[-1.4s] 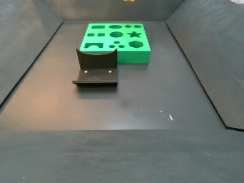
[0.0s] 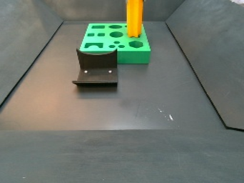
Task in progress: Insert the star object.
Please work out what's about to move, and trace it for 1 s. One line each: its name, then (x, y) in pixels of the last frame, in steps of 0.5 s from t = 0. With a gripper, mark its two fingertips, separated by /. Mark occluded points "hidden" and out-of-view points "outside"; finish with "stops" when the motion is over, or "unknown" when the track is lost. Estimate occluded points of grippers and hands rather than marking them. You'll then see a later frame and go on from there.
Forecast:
robot gripper: (127, 3)/(144, 1) (128, 7)/(144, 5) (128, 15)/(144, 13)

